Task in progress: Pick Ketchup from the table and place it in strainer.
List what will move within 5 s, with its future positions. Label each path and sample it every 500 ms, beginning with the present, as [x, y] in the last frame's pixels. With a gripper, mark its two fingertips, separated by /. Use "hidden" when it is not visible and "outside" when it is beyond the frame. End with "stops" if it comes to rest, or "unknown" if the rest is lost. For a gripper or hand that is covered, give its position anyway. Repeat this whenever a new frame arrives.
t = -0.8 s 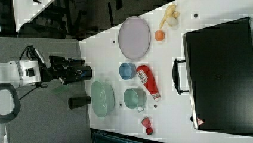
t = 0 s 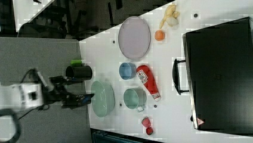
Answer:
red ketchup bottle: [148, 81] [148, 81] [148, 81] [149, 82] [144, 85] [132, 89] [118, 92] [96, 93] [88, 97] [88, 101] [93, 100]
black robot gripper: [94, 95]/[85, 79] [126, 85]/[115, 81] [141, 75]/[134, 74] [148, 76]/[144, 76] [147, 78]/[143, 78] [135, 81]/[130, 81] [120, 85]/[115, 84] [98, 87]/[94, 86] [90, 92]/[87, 91] [89, 97]/[86, 96] [86, 95]/[81, 92]

